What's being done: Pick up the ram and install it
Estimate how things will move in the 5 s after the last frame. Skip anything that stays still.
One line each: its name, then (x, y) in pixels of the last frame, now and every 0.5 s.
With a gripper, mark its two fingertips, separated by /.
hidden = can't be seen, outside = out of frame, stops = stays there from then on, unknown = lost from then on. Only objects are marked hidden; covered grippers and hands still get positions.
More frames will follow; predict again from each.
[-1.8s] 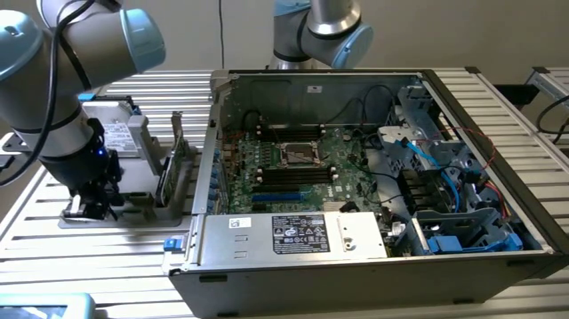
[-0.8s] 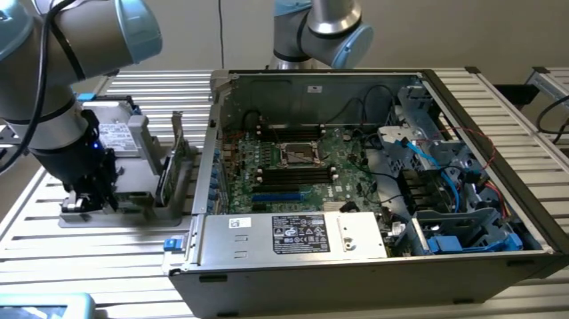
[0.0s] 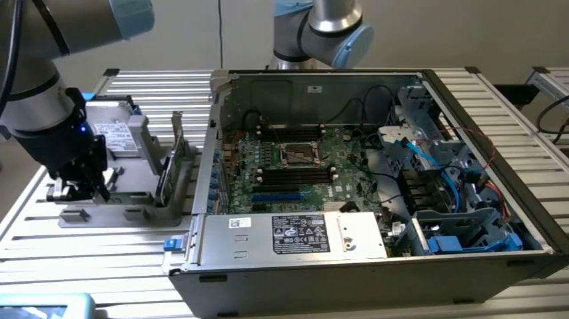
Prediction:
green RAM stick: (92, 198) (83, 192) (78, 186) (75, 178) (74, 170) (80, 158) (86, 147) (96, 135) (109, 123) (125, 116) (142, 111)
gripper: (102, 199)/(101, 201) (95, 193)/(94, 195) (88, 185)/(87, 187) (84, 177)/(83, 179) (85, 169)/(84, 171) (92, 158)/(91, 160) (101, 146)/(100, 148) (113, 134)/(112, 136) (127, 122)/(126, 124) (143, 113)/(142, 116) (161, 110)/(160, 112)

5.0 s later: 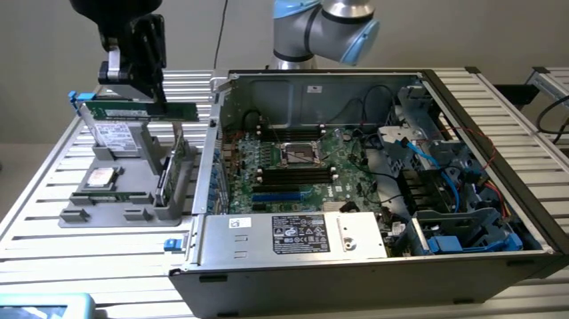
green RAM stick: (142, 111) (161, 110) (179, 109) (199, 108) (218, 108) (236, 107) (254, 107) (271, 106) (286, 105) (298, 104) (304, 101)
gripper: (161, 110)/(160, 112) (179, 109)/(179, 111) (198, 108)/(198, 110) (216, 108)/(216, 110) (235, 107)/(234, 109) (253, 107)/(253, 109) (271, 106)/(271, 108) (287, 105)/(288, 107) (302, 104)/(302, 106) (312, 103)/(312, 105) (318, 100)/(319, 102)

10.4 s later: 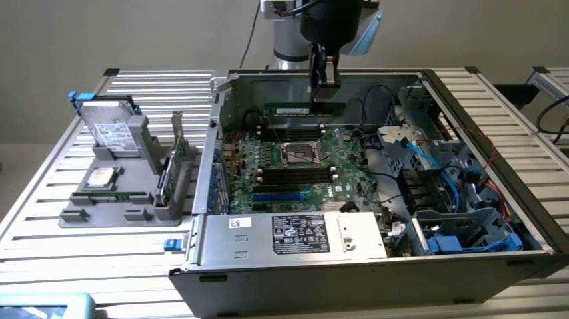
green RAM stick: (304, 110) (304, 114) (302, 118) (301, 122) (300, 125) (300, 129) (300, 132) (300, 135) (300, 138) (300, 142) (299, 145)
gripper: (316, 109)/(316, 110) (315, 113)/(315, 114) (314, 117)/(314, 118) (313, 121)/(313, 122) (312, 124)/(313, 126) (312, 128)/(312, 130) (312, 131)/(312, 133) (311, 135)/(312, 136) (311, 138)/(312, 139) (311, 141)/(311, 142) (310, 145)/(311, 146)

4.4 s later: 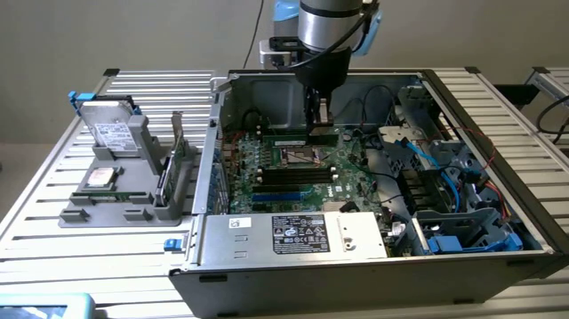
green RAM stick: (300, 141) (299, 144) (299, 148) (299, 151) (299, 154) (299, 158) (299, 161) (299, 162) stops
gripper: (311, 140)/(311, 142) (310, 144)/(311, 145) (310, 147)/(310, 149) (310, 151)/(311, 152) (310, 154)/(310, 156) (310, 157)/(310, 159) (310, 160)/(310, 161) (310, 162)/(310, 163) stops

